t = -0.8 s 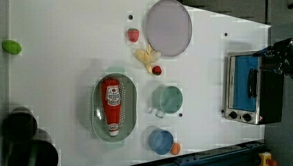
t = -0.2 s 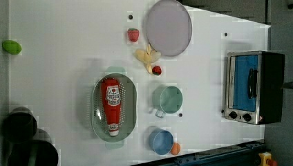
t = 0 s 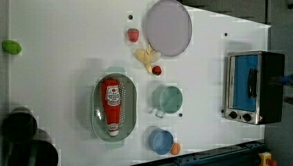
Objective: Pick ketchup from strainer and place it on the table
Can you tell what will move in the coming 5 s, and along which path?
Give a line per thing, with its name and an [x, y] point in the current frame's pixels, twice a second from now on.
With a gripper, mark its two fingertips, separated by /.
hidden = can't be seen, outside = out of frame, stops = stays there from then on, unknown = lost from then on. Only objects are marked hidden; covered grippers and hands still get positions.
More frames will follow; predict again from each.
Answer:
red ketchup bottle: [112, 105] [112, 105] [112, 105] [112, 105] [112, 105] [111, 104] [111, 105] [118, 106] [135, 107] [164, 97] [205, 77]
black robot gripper: [268, 81]/[287, 81] [190, 86]/[213, 86] [166, 87]/[187, 87] [142, 88]/[161, 87] [121, 91]/[137, 90] [108, 94]/[125, 92] [107, 93]/[121, 91] [116, 92]/[129, 91] [136, 92]/[147, 91] [164, 86]/[175, 84] [200, 71]/[213, 70]

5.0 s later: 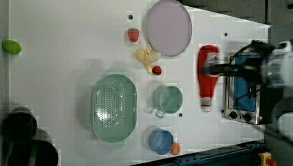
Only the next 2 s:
red ketchup bottle: [208, 75] [220, 80] [228, 85] [202, 89] [185, 93]
black robot gripper: [203, 70]/[216, 69] [216, 74]/[228, 73] [225, 78]/[236, 77] [200, 84]/[211, 83] [191, 89]/[204, 87]

